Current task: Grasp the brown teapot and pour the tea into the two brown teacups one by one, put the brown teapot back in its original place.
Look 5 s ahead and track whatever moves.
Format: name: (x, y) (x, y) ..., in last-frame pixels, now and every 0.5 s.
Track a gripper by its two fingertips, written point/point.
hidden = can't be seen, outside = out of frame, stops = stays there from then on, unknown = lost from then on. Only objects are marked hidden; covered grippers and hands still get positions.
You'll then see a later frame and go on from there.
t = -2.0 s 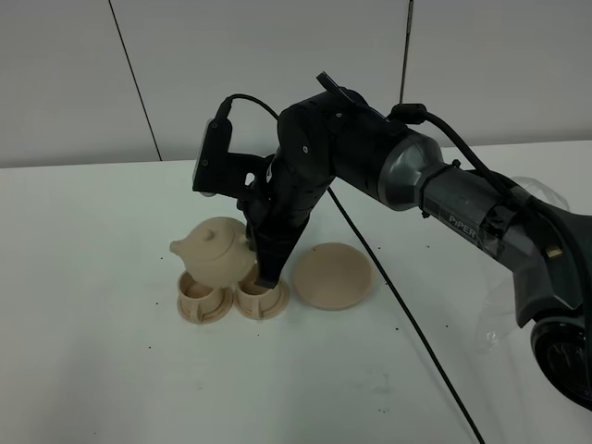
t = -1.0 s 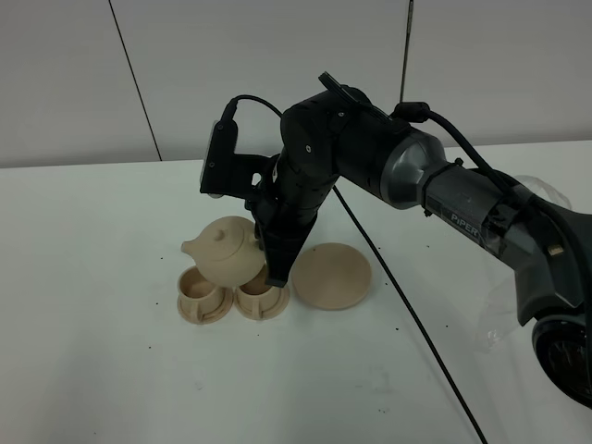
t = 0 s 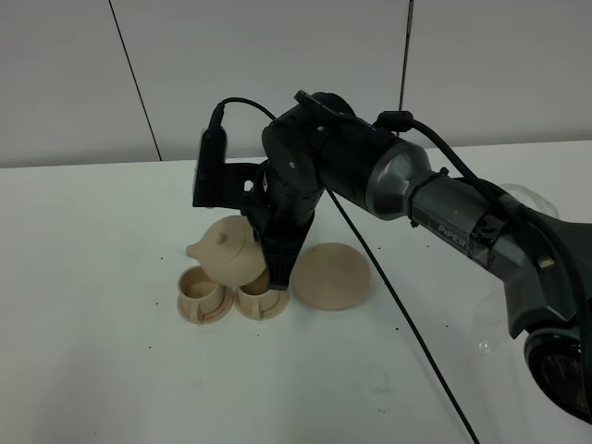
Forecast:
brown teapot: (231, 251) (226, 248) (229, 249) (225, 247) (221, 248) (226, 242) (226, 241) (225, 241) (224, 241) (232, 248) (232, 247)
black gripper: (265, 247)/(265, 234) (261, 243)/(261, 231) (265, 243)/(264, 230) (261, 242)/(260, 229) (257, 242)/(256, 229) (261, 237)/(260, 224) (261, 234)/(259, 221) (260, 233)/(257, 220) (258, 232)/(255, 219) (265, 237)/(262, 224) (265, 236)/(262, 223)

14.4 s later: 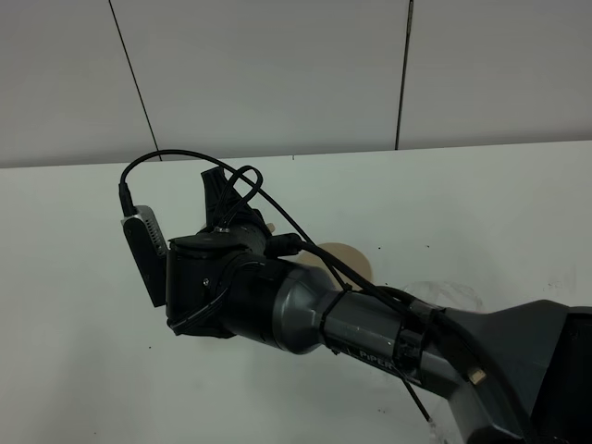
brown teapot: (230, 253) (225, 251) (218, 251) (210, 250) (199, 247) (181, 246) (163, 254) (161, 256) (188, 240) (231, 233) (252, 231)
black gripper: (262, 238)/(256, 226) (258, 237)/(253, 225) (252, 240)/(248, 227) (247, 242)/(244, 229) (238, 240)/(237, 227) (225, 241)/(225, 226) (214, 251)/(214, 236) (213, 253)/(213, 238) (236, 237)/(236, 223) (276, 230)/(276, 216) (294, 228)/(294, 214)

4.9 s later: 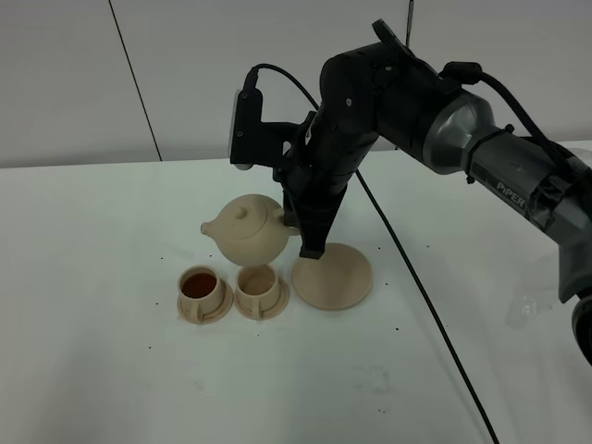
brown teapot: (250, 230) (263, 232) (278, 238) (293, 256) (295, 249) (302, 253) (308, 255) (310, 253) (311, 251) (309, 251) (303, 251)
black gripper: (291, 228)/(291, 214) (306, 230)/(306, 216) (320, 235)/(320, 222) (335, 252)/(335, 238) (334, 246)/(334, 232) (339, 249)/(339, 235) (343, 250)/(343, 236) (344, 248)/(344, 234) (346, 245)/(345, 231) (343, 245)/(342, 231) (337, 243)/(336, 230)

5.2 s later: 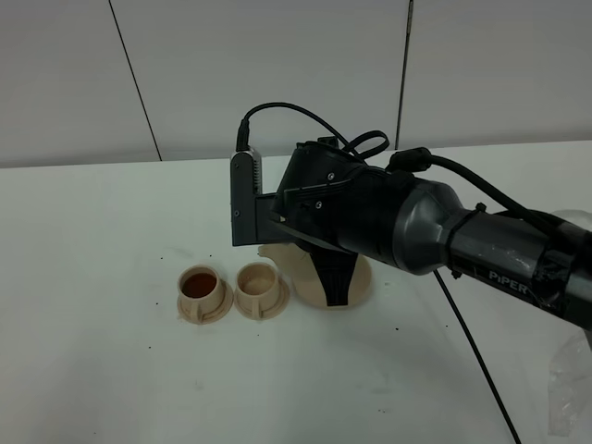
brown teapot: (301, 250) (300, 255) (299, 260) hidden hidden hidden hidden hidden hidden hidden (292, 261)
black gripper: (335, 242)/(333, 229) (333, 245)/(331, 232) (332, 249)/(328, 236) (330, 246)/(326, 233) (327, 243)/(323, 230) (325, 243)/(321, 230) (324, 243)/(320, 230) (324, 243)/(319, 231) (325, 240)/(320, 228) (324, 240)/(319, 228) (322, 244)/(317, 232)

